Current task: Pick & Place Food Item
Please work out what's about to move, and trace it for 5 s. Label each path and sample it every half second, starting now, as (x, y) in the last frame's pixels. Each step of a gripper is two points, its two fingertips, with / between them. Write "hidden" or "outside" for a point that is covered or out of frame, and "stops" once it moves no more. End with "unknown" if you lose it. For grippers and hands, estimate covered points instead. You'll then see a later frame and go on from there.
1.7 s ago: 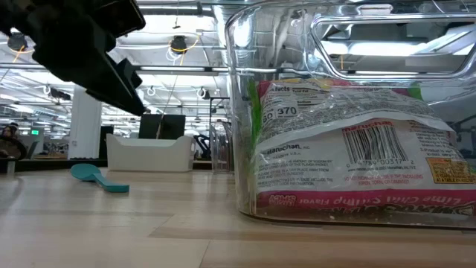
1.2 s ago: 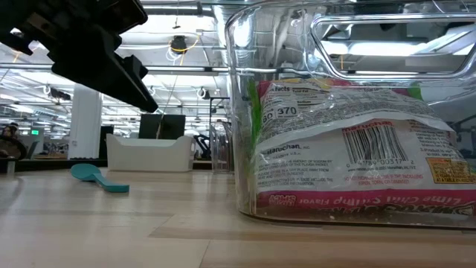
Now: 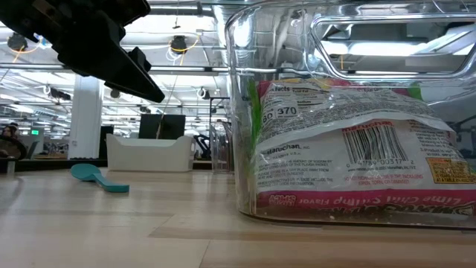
robot's left gripper: (161, 98)/(151, 91) (161, 98)/(151, 91) (161, 97)/(151, 91) (161, 97)/(151, 91) (161, 97)/(151, 90) (161, 97)/(151, 90) (161, 97)/(151, 90) (162, 96)/(152, 89) (164, 93)/(154, 86) (159, 89)/(137, 100) (153, 108)/(134, 118)
robot's right gripper: outside outside (356, 20)/(351, 26) (355, 41)/(351, 46) (353, 54)/(349, 58) (350, 48)/(346, 53) (376, 20)/(371, 26) (390, 29)/(385, 34) stops

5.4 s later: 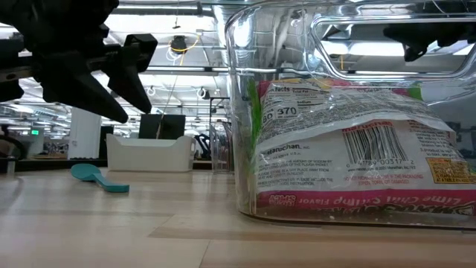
robot's left gripper: (148, 110)/(127, 119) (145, 118)/(124, 125) (95, 153)/(63, 154) (100, 142)/(71, 143) (106, 150)/(78, 151) (112, 167)/(85, 169) (108, 175)/(82, 178) (107, 180)/(81, 183) (107, 180)/(81, 183) (105, 181)/(79, 183) (102, 181)/(86, 182)

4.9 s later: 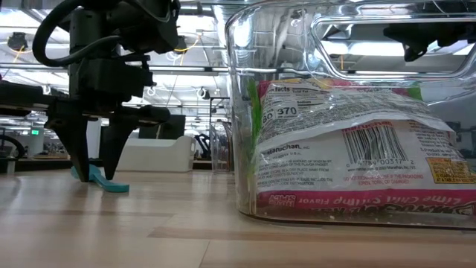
teal spoon: (98, 177) (94, 178) (92, 178) (99, 177) (98, 177) (93, 178) (90, 178) (90, 178) (90, 178) (108, 159) (121, 165)
robot's left gripper: (106, 180)/(85, 182) (93, 181)/(90, 181) (93, 181)/(89, 181) (103, 180)/(83, 182) (102, 184)/(81, 185) (100, 184)/(84, 185) (94, 185)/(87, 185) (93, 185)/(87, 185) (92, 185)/(86, 185) (108, 164)/(103, 164) (139, 109)/(135, 109)

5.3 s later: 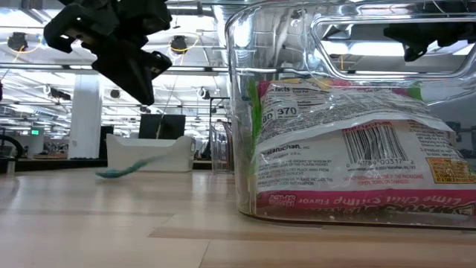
teal spoon: (129, 168) (154, 176) stops
robot's left gripper: (150, 104)/(148, 104) (143, 102)/(142, 102) (141, 132)/(138, 132) (159, 159)/(154, 160) (157, 161)/(152, 161) (161, 162)/(143, 166) (161, 178)/(141, 182) (157, 179)/(137, 182) stops

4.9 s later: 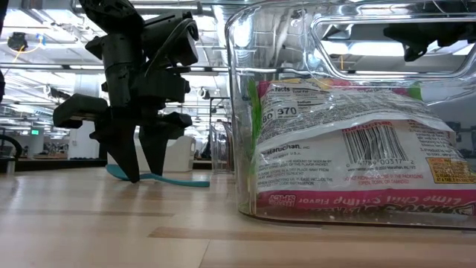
teal spoon: (154, 176) (153, 177) (152, 177) (152, 177) (152, 177) (152, 177) (155, 176) (167, 173) (174, 171) (176, 170) (178, 169)
robot's left gripper: (157, 179)/(137, 182) (152, 180)/(141, 182) (149, 180)/(145, 181) (150, 180)/(146, 181) (150, 180)/(147, 181) (150, 180)/(147, 181) (150, 180)/(148, 180) (165, 176)/(162, 177) (175, 172)/(172, 173) (174, 172)/(172, 173) (177, 171)/(175, 171)

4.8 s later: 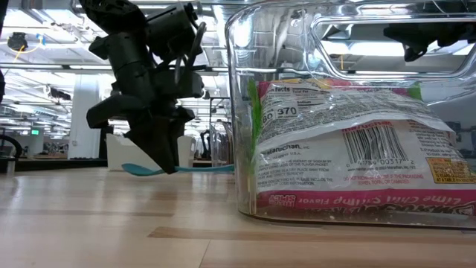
teal spoon: (178, 169) (178, 167) (169, 138) (161, 114) (158, 117) (154, 124) (154, 137) (154, 149) (152, 154) hidden hidden
robot's left gripper: (174, 172)/(172, 173) (179, 170)/(178, 170) (171, 143)/(170, 143) (161, 113)/(160, 113) (158, 119)/(158, 119) (157, 123)/(157, 123) (155, 138)/(155, 138) (156, 149)/(156, 150) (156, 150)/(156, 151) (153, 151)/(154, 152) (158, 127)/(157, 128)

